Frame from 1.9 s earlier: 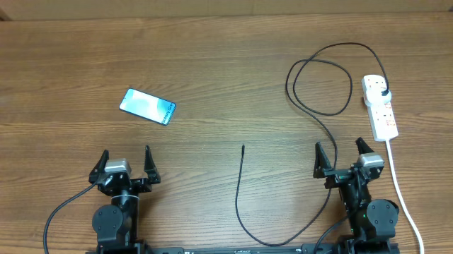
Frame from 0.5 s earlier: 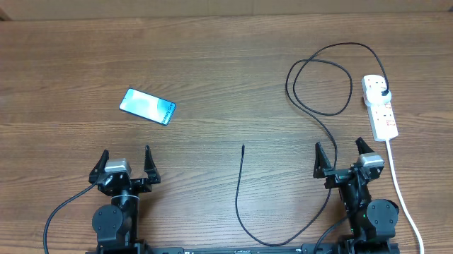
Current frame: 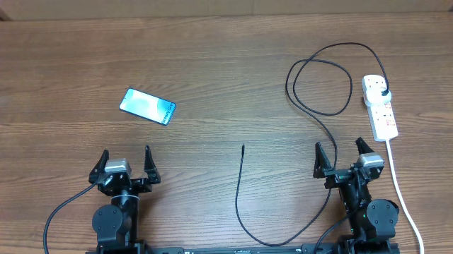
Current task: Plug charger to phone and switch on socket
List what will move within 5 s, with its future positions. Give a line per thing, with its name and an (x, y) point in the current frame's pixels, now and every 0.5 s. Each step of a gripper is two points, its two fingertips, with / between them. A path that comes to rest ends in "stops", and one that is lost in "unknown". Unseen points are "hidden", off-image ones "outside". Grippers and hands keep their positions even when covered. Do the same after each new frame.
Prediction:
robot's left gripper: (109, 152)/(147, 148) (109, 152)/(147, 148) (109, 152)/(147, 148) (109, 152)/(147, 148) (109, 152)/(147, 148) (109, 152)/(147, 148) (109, 152)/(147, 148) (109, 152)/(147, 148) (109, 153)/(148, 149) (95, 140)/(138, 135) (105, 106)/(146, 102)

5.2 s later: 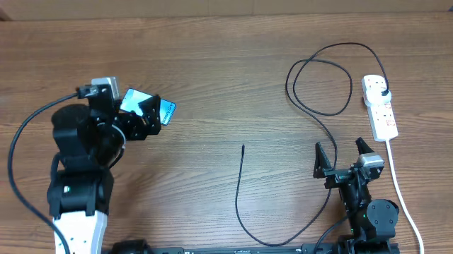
robot's left gripper: (121, 101)/(157, 98) (128, 98)/(157, 77) (142, 79)/(169, 51) (142, 100)/(162, 69) (141, 114)/(153, 84) (140, 116)/(152, 88) (142, 116)/(153, 88) (143, 118)/(154, 91) (147, 120)/(158, 94) stops

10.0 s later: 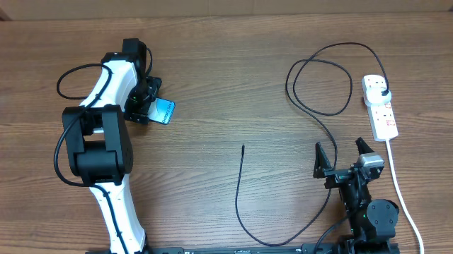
phone with blue screen: (147, 107) (146, 109) (146, 110) (146, 110) (146, 110) (146, 106) (147, 92) (162, 78) (190, 67) (201, 63) (205, 61)
robot's left gripper: (144, 124)/(153, 97) (145, 122)/(152, 100) (145, 121)/(152, 101) (145, 121)/(152, 101) (145, 121)/(152, 101) (145, 118)/(152, 98) (143, 104)/(151, 84) (165, 87)/(172, 64) (196, 77)/(200, 51) (205, 72)/(207, 45) (206, 72)/(208, 44)

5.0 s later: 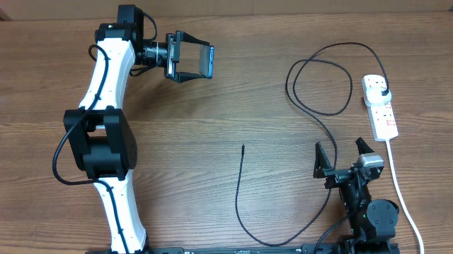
phone with blue screen: (205, 61) (206, 61) (206, 61) (207, 64) (211, 75) (209, 80) (209, 79) (210, 78) (210, 77) (219, 80) (236, 86)
robot's left gripper: (206, 72)/(208, 44) (206, 71)/(208, 43) (207, 71)/(208, 43) (207, 72)/(209, 45) (213, 88)/(224, 65) (209, 91)/(221, 70) (209, 90)/(221, 69) (209, 89)/(221, 68) (210, 89)/(221, 67) (220, 92)/(230, 69) (241, 98)/(250, 75)
robot's right gripper: (320, 144)/(357, 140) (320, 144)/(357, 140) (320, 144)/(357, 140) (320, 144)/(357, 140) (321, 143)/(359, 138) (329, 140)/(370, 131) (334, 122)/(376, 114) (288, 75)/(312, 66) (272, 75)/(283, 83) (252, 82)/(269, 91) (251, 87)/(269, 98)

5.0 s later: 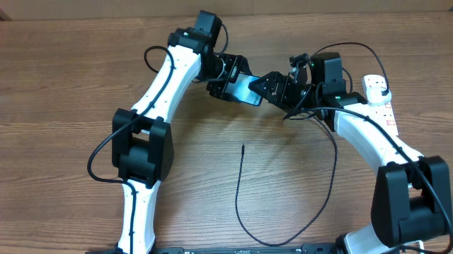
phone with blue screen: (236, 86) (249, 90) (252, 92) (253, 92) (253, 92) (254, 92) (258, 94) (273, 86) (271, 57) (268, 38) (271, 37)
robot's left gripper: (241, 98)/(250, 75) (252, 102)/(262, 79) (253, 102)/(262, 80) (253, 102)/(262, 80) (253, 102)/(262, 80) (252, 102)/(262, 80) (251, 106)/(264, 75) (230, 92)/(241, 60) (220, 49)/(232, 14) (237, 40)/(251, 6) (247, 43)/(262, 12)
robot's right gripper: (251, 87)/(269, 98) (244, 95)/(262, 103) (249, 95)/(262, 101) (252, 96)/(260, 99) (254, 97)/(258, 98) (257, 98)/(257, 98) (257, 98)/(257, 98) (272, 89)/(272, 89) (272, 59)/(272, 59) (271, 38)/(271, 38) (271, 39)/(271, 39)

